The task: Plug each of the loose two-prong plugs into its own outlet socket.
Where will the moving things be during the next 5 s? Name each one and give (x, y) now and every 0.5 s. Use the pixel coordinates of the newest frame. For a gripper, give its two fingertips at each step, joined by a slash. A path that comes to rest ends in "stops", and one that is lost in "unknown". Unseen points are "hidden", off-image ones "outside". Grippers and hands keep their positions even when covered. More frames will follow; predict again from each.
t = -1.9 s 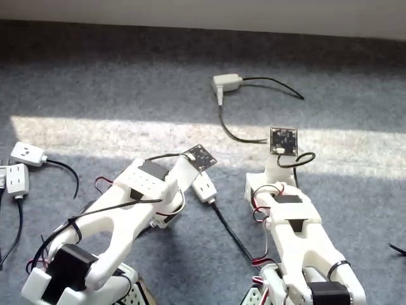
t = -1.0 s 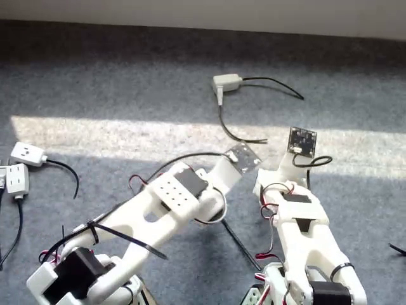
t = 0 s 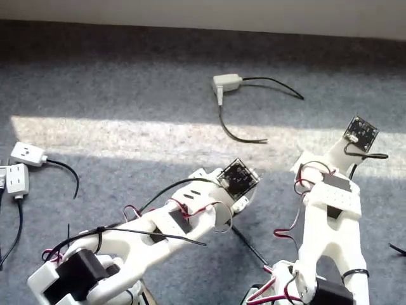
white outlet socket with black cord: (205, 185) (201, 182) (197, 180) stops
white two-prong plug with black cord: (248, 179) (244, 172) (239, 165) (240, 165) (241, 164) (241, 166) (242, 167) (240, 168) (238, 169) (227, 162) (197, 148)
left gripper: (244, 173)/(253, 184) (239, 167)/(249, 178) (234, 160)/(244, 172) (235, 161)/(245, 172) (235, 160)/(246, 171) (236, 161)/(246, 172) (236, 163)/(247, 173) (235, 164)/(245, 174) (234, 164)/(244, 175) (222, 159)/(233, 168) (191, 149)/(203, 154)
right gripper: (320, 185)/(328, 189) (300, 174)/(308, 176) (281, 164)/(290, 164) (279, 166)/(288, 166) (268, 171)/(277, 170) (282, 169)/(291, 169) (291, 171)/(300, 172) (272, 184)/(281, 183) (282, 182)/(291, 182) (291, 182)/(299, 182) (270, 187)/(279, 187)

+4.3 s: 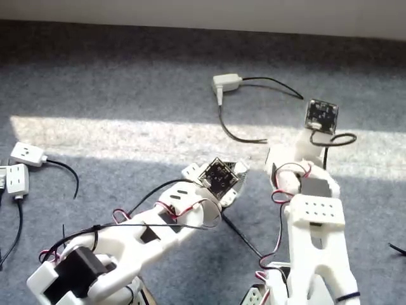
white two-prong plug with black cord: (239, 168) (209, 154) (179, 140) (148, 126) (169, 137) (190, 147) (188, 165) (192, 170) (196, 170) (193, 167) (188, 162)
left gripper: (235, 163)/(245, 174) (204, 153)/(215, 159) (173, 143)/(184, 145) (142, 132)/(154, 130) (162, 143)/(174, 140) (181, 153)/(194, 151) (179, 170)/(193, 168) (183, 173)/(197, 172) (186, 174)/(200, 171) (183, 170)/(197, 168) (179, 166)/(193, 163)
right gripper: (299, 179)/(308, 180) (278, 185)/(287, 185) (258, 191)/(267, 189) (237, 197)/(246, 194) (253, 196)/(262, 194) (270, 194)/(278, 194) stops

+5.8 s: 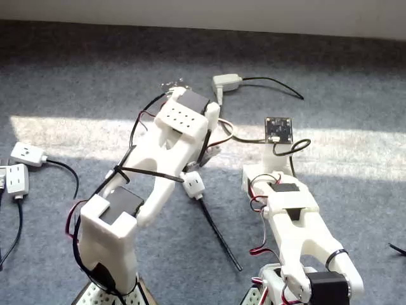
white outlet socket with black cord: (192, 183) (192, 182) (192, 182) (192, 182) (190, 181) (185, 180) (183, 187) (187, 194) (184, 194) (182, 194) (180, 195)
white two-prong plug with black cord: (195, 166) (194, 168) (194, 168) (194, 168) (193, 167) (188, 163) (188, 170) (194, 176) (188, 175) (186, 174) (180, 181)
left gripper: (186, 170)/(200, 166) (185, 171)/(199, 168) (184, 172)/(198, 169) (185, 170)/(198, 170) (184, 168)/(197, 169) (180, 165)/(192, 165) (179, 170)/(192, 172) (185, 177)/(197, 179) (180, 177)/(192, 179) (178, 176)/(190, 179) (159, 178)/(191, 184)
right gripper: (271, 193)/(280, 193) (271, 193)/(280, 193) (271, 193)/(280, 193) (271, 193)/(280, 193) (271, 193)/(280, 193) (271, 193)/(280, 193) (272, 193)/(281, 193) (274, 193)/(282, 193) (280, 193)/(289, 193) stops

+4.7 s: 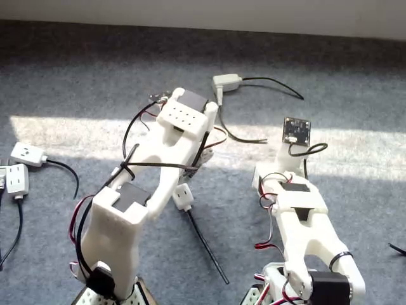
white outlet socket with black cord: (181, 194) (180, 196) (180, 195) (180, 195) (180, 195) (180, 195) (179, 196) (178, 197) (179, 196) (178, 197) (170, 201)
white two-prong plug with black cord: (186, 174) (178, 183) (176, 182) (176, 182) (176, 182) (176, 182) hidden (163, 188) (169, 183) (164, 188) (152, 200)
left gripper: (177, 176)/(190, 179) (153, 178)/(192, 184) (145, 171)/(202, 168) (123, 148)/(168, 118) (89, 178)/(117, 143) (96, 185)/(115, 162) (94, 181)/(102, 173) stops
right gripper: (280, 193)/(289, 193) (280, 193)/(289, 193) (280, 193)/(289, 193) (280, 193)/(289, 193) (255, 188)/(266, 186) (206, 188)/(223, 179) (178, 201)/(200, 185) (175, 206)/(196, 190) (176, 204)/(197, 188) (175, 209)/(194, 192) (169, 211)/(183, 195)

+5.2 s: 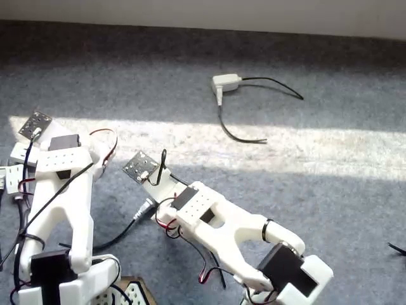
white outlet socket with black cord: (165, 202) (166, 199) (161, 203) (156, 208) (155, 207) (155, 207) (160, 198) (165, 192) (168, 189) stops
white two-prong plug with black cord: (144, 209) (145, 207) (139, 211) (134, 215) (132, 215) (131, 215) (140, 206) (146, 200) (149, 198) stops
left gripper: (94, 180)/(101, 173) (94, 180)/(101, 173) (94, 180)/(101, 173) (94, 180)/(101, 173) (94, 180)/(101, 173) (94, 180)/(102, 172) (94, 176)/(121, 158) (82, 180)/(124, 159) (78, 187)/(124, 172) (101, 191)/(136, 187) (124, 194)/(147, 201)
right gripper: (164, 212)/(176, 197) (166, 209)/(177, 194) (160, 213)/(171, 198) (155, 217)/(166, 201) (154, 217)/(165, 201) (154, 217)/(165, 201) (160, 208)/(171, 193) (165, 202)/(177, 187) (168, 199)/(180, 185) stops

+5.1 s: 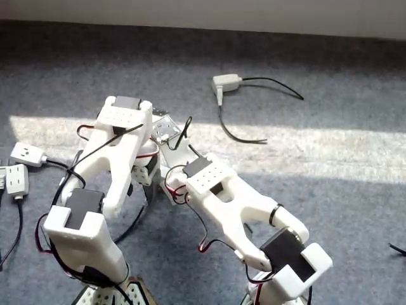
white outlet socket with black cord: (167, 187) (172, 180) (174, 179) (177, 171) (178, 169) (179, 170) (181, 171) (181, 171) (180, 168) (180, 165) (181, 164)
white two-prong plug with black cord: (150, 197) (155, 188) (159, 187) (155, 175) (156, 173) (157, 174) (159, 174) (159, 174) (159, 170) (158, 167) (157, 165)
left gripper: (128, 195)/(150, 204) (133, 187)/(149, 199) (138, 183)/(152, 194) (134, 177)/(148, 183) (141, 165)/(153, 172) (144, 169)/(155, 176) (148, 173)/(157, 180) (149, 173)/(158, 180) (147, 169)/(156, 175) stops
right gripper: (168, 197)/(180, 182) (172, 191)/(184, 176) (173, 189)/(186, 175) (175, 182)/(188, 168) (176, 180)/(189, 166) (177, 181)/(191, 168) (178, 181)/(192, 169) (178, 181)/(192, 168) (176, 178)/(190, 165) (175, 176)/(189, 163) (175, 174)/(190, 161)

